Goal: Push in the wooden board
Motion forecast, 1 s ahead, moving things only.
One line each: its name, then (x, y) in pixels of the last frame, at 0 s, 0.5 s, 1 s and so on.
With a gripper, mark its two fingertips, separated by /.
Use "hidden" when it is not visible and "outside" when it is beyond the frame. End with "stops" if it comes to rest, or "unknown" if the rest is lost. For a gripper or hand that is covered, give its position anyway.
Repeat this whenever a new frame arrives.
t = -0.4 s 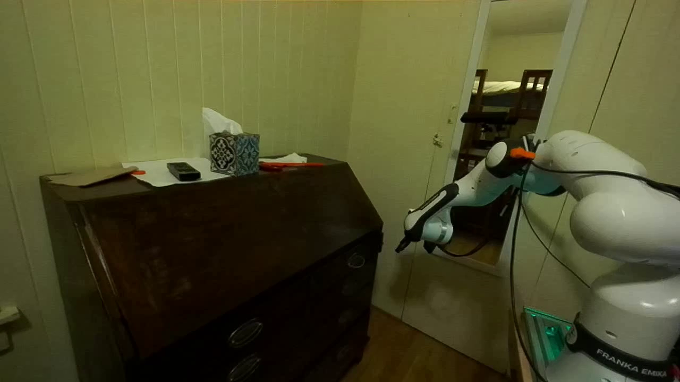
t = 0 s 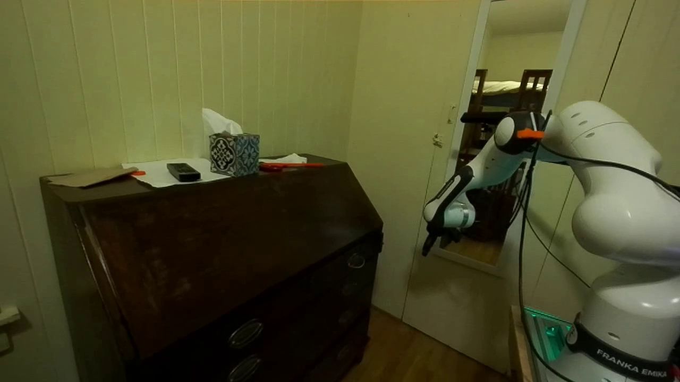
gripper: (426, 250)/(424, 254) (449, 247)/(445, 254) (452, 241)/(450, 242)

